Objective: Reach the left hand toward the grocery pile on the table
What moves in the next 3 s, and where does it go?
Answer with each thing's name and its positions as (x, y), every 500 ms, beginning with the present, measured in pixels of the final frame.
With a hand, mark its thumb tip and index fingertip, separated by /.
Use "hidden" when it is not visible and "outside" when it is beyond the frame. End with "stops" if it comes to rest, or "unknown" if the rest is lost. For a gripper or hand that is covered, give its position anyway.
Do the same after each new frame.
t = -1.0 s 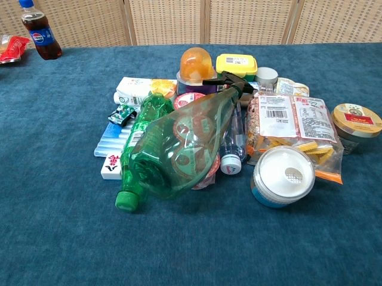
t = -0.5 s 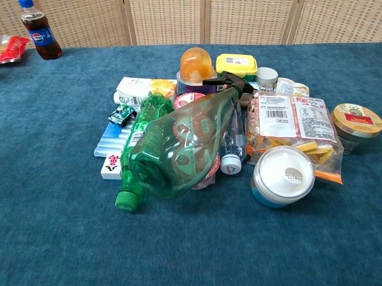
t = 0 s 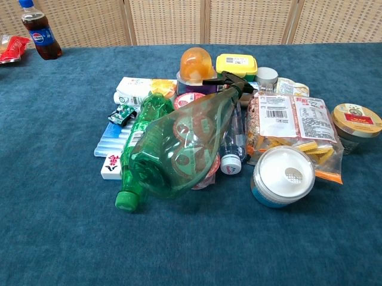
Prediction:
white orange juice carton: (146, 92) (146, 92) (146, 92) (146, 92) (146, 92) (143, 94) (137, 62)
five-fingered robot hand: outside (26, 84)/(54, 40) (84, 83)/(104, 48) (122, 91)/(137, 61) (147, 100)/(159, 71) (141, 101)/(145, 79) (134, 69)/(135, 46)

